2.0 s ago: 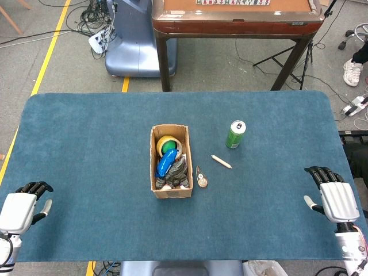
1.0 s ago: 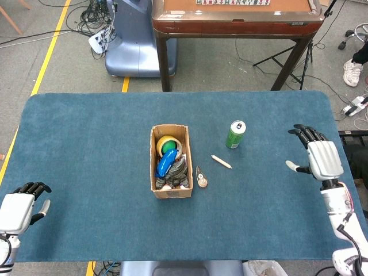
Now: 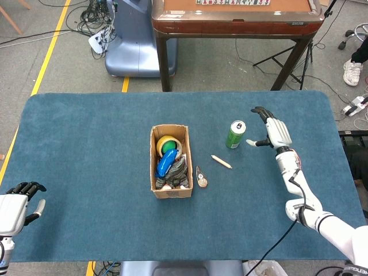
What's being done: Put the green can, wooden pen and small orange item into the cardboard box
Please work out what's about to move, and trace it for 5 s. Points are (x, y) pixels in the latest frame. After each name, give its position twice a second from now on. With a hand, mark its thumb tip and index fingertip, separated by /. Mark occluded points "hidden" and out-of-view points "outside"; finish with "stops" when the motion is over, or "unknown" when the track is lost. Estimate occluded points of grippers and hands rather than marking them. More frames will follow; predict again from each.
green can: (235, 135) (235, 135) (235, 135) (235, 136) (233, 132) (214, 131) (200, 136) (185, 146) (178, 167) (181, 169) (181, 169)
right robot hand: (247, 141)/(251, 110) (232, 144)/(234, 114) (230, 144)/(232, 116) (228, 141)/(230, 122) (227, 138)/(229, 122) (208, 139)/(209, 121) (194, 146)/(194, 127) (179, 153)/(176, 130) (174, 162)/(164, 121) (193, 156)/(182, 125) (236, 153)/(229, 137)

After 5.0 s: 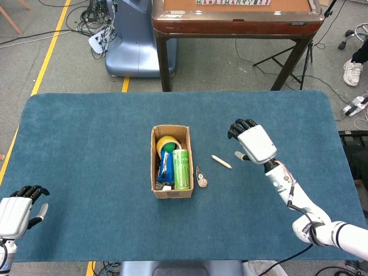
left robot hand: (47, 204)/(48, 194) (46, 204)/(49, 194) (46, 204)/(47, 195) (43, 205)/(44, 198) (39, 209)/(39, 203) (36, 210)/(36, 204) (37, 212)/(37, 207) (39, 215)/(39, 210) (40, 215)/(40, 210) (42, 219)/(42, 215) (42, 222)/(42, 219)
right robot hand: (236, 153)/(229, 137) (240, 150)/(236, 145) (239, 152)/(235, 148) (232, 154)/(228, 150) (224, 156)/(220, 152) (219, 159)/(215, 155) (217, 162)/(213, 159) (217, 162)/(213, 160) (220, 157)/(217, 154) (222, 163)/(218, 153) (222, 169)/(220, 159)

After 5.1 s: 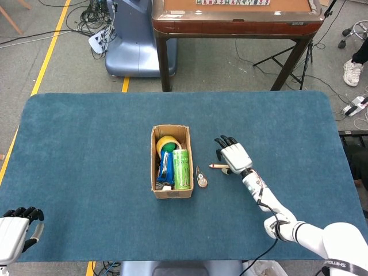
wooden pen: (220, 166) (220, 166) (221, 165) (224, 163) (223, 162) (223, 162) (223, 162) (222, 161) (221, 157) (215, 155) (197, 159)
right robot hand: (223, 170)/(220, 160) (223, 170)/(219, 157) (224, 168)/(220, 155) (227, 163)/(224, 150) (228, 164)/(224, 152) (227, 162)/(225, 156) (227, 162)/(225, 157) (226, 162)/(225, 157) (225, 158)/(223, 154) (220, 156)/(218, 152) (203, 159)/(200, 154)

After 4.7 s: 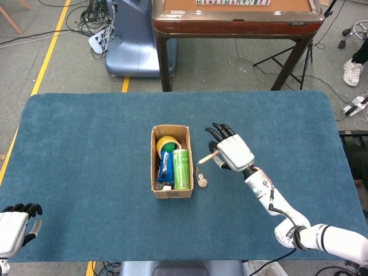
wooden pen: (209, 157) (189, 160) (176, 174) (172, 179) stops
left robot hand: (41, 219)/(40, 214) (40, 219)/(40, 214) (38, 219)/(38, 214) (39, 219)/(39, 214) (40, 218)/(40, 214) (40, 218)/(40, 214) (39, 221)/(39, 216) (39, 229)/(39, 223) (31, 224)/(31, 219) (26, 220)/(25, 215) (25, 221)/(23, 216)
right robot hand: (214, 158)/(212, 153) (195, 159)/(193, 154) (186, 164)/(177, 148) (190, 166)/(177, 147) (205, 162)/(195, 150) (212, 162)/(205, 155) (212, 165)/(206, 160) (211, 167)/(204, 161) (212, 170)/(202, 164) (211, 175)/(199, 169) (211, 178)/(198, 174)

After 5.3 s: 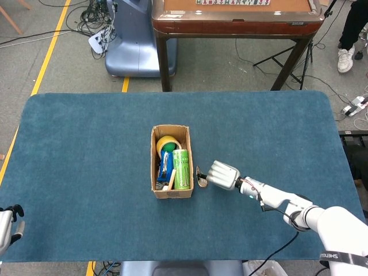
right robot hand: (210, 179)/(198, 175) (210, 179)/(197, 175) (212, 178)/(201, 174) (215, 177)/(206, 174) (213, 175)/(204, 172) (215, 171)/(206, 165) (214, 173)/(206, 166) (209, 176)/(199, 170) stops

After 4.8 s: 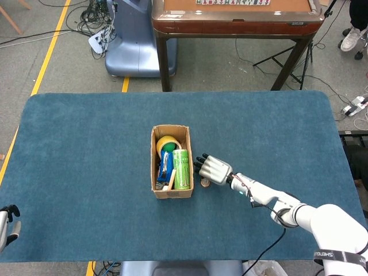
orange correction tape: (205, 177) (205, 177) (205, 177) (206, 178) (206, 177) (209, 174) (207, 168) (188, 164) (170, 178) (168, 181) (168, 182)
left robot hand: (20, 221)/(18, 216) (19, 221)/(18, 216) (18, 221)/(17, 216) (17, 221)/(16, 216) (18, 221)/(17, 216) (21, 221)/(20, 216) (24, 219)/(23, 214) (22, 219)/(21, 214) (19, 219)/(18, 214) (27, 216)/(26, 211) (35, 213)/(34, 208)
right robot hand: (207, 177)/(198, 172) (207, 177)/(198, 172) (207, 177)/(199, 174) (208, 177)/(200, 174) (208, 176)/(200, 172) (212, 173)/(202, 168) (209, 168)/(200, 162) (190, 164)/(181, 156) (181, 163)/(162, 147) (220, 160)/(203, 137) (268, 165)/(259, 138)

